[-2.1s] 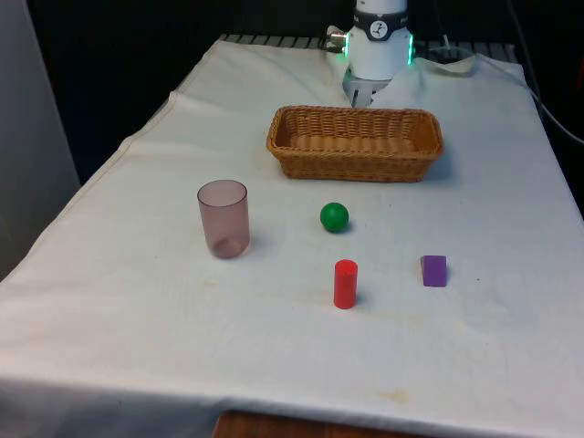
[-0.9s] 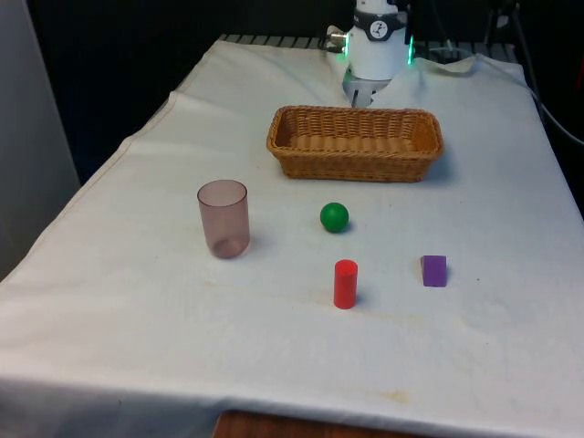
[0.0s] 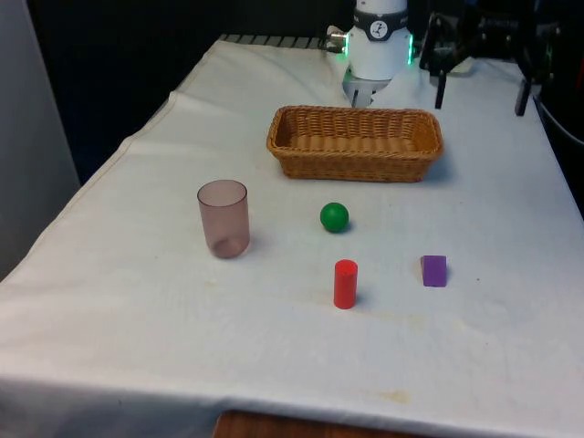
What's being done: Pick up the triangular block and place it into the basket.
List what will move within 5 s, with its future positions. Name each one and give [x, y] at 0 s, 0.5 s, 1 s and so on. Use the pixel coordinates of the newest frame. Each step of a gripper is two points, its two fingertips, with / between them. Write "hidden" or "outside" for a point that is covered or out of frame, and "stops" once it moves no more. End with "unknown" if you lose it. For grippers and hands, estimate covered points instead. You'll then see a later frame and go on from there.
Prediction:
black two-finger gripper: [438, 108]/[519, 115] [438, 142]/[519, 151] [441, 151]/[521, 160] [444, 161]/[522, 170] [442, 177]/[519, 186] [420, 198]/[493, 207] [402, 228]/[473, 237] [400, 248]/[471, 256] [404, 255]/[474, 263] [404, 255]/[474, 262] [403, 256]/[466, 263]

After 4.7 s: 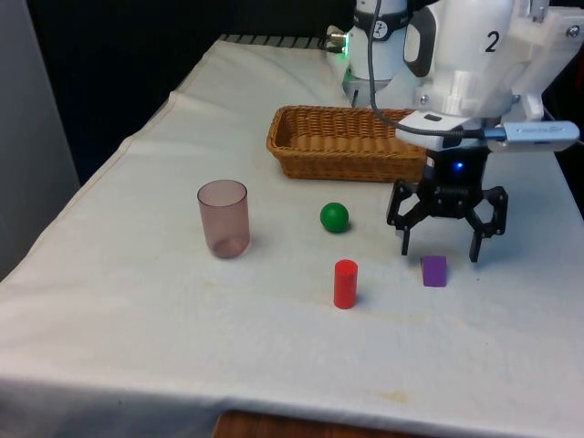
purple triangular block: [433, 271] [433, 271] [435, 255] [438, 235] [443, 194] [442, 153] [439, 122] [429, 110] [411, 110] [387, 119] [363, 129]
black two-finger gripper: [404, 254]/[474, 261] [402, 257]/[462, 264] [414, 246]/[456, 251] [424, 229]/[453, 232] [429, 189]/[458, 192] [428, 149]/[456, 151] [425, 119]/[453, 121] [416, 107]/[443, 108] [398, 106]/[424, 108] [375, 116]/[399, 117] [352, 126]/[374, 127]

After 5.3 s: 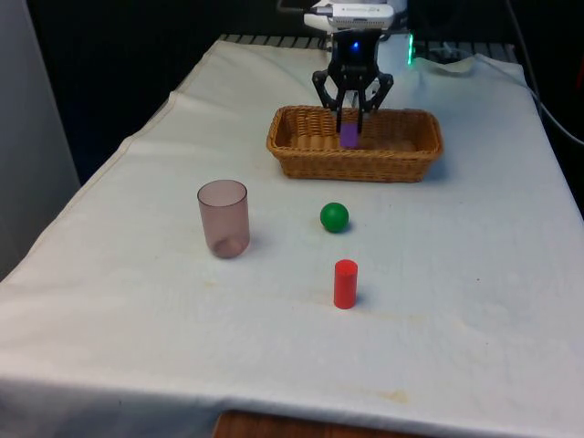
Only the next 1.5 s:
purple triangular block: [349, 135] [345, 136] [333, 138] [331, 148]
black two-finger gripper: [338, 131]/[360, 132] [335, 130]/[362, 132] [323, 124]/[376, 127] [324, 123]/[378, 126]

